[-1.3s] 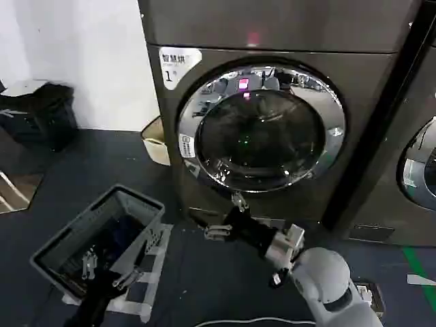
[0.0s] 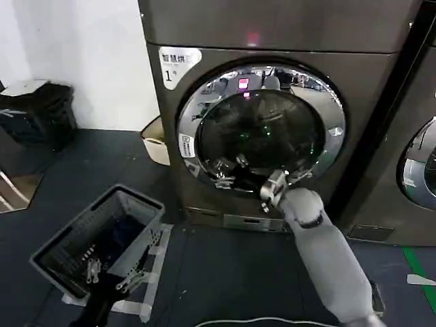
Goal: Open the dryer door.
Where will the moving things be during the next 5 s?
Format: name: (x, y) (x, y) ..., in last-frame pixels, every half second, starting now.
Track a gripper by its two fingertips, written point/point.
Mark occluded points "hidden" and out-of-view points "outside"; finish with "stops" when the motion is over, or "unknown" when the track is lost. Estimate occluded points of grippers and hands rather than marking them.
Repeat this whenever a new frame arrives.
round chrome-rimmed dryer door: (262, 129) (262, 129) (261, 129) (260, 132) (260, 142) (264, 155) (272, 170) (274, 174) (301, 189) (328, 204) (355, 206)
left gripper: (102, 245)/(149, 245) (101, 245)/(149, 245) (97, 243)/(144, 242) (89, 228)/(133, 236) (92, 208)/(132, 216) (107, 189)/(138, 194) (140, 179)/(161, 190) (189, 175)/(206, 189) (228, 186)/(245, 206) (268, 197)/(284, 223) (308, 200)/(325, 230)
right gripper: (202, 172)/(226, 153) (189, 165)/(210, 148) (180, 168)/(201, 149) (178, 179)/(198, 156) (187, 202)/(202, 174) (203, 236)/(212, 202) (222, 268)/(228, 227) (277, 245)/(281, 210) outside outside outside

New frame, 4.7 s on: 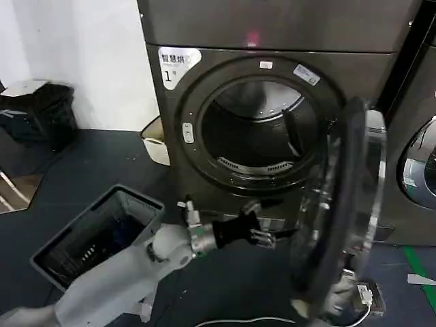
round chrome-rimmed dryer door: (339, 210) (366, 204) (393, 198) (403, 194) (402, 189) stops
left gripper: (283, 201)/(299, 230) (324, 199)/(343, 229) (365, 197)/(387, 228) (375, 187)/(398, 216) (364, 171)/(387, 198) (340, 171)/(362, 199) (302, 175)/(323, 203) (216, 190)/(231, 218) (145, 202)/(156, 231) (95, 216)/(103, 248) (72, 229)/(79, 264)

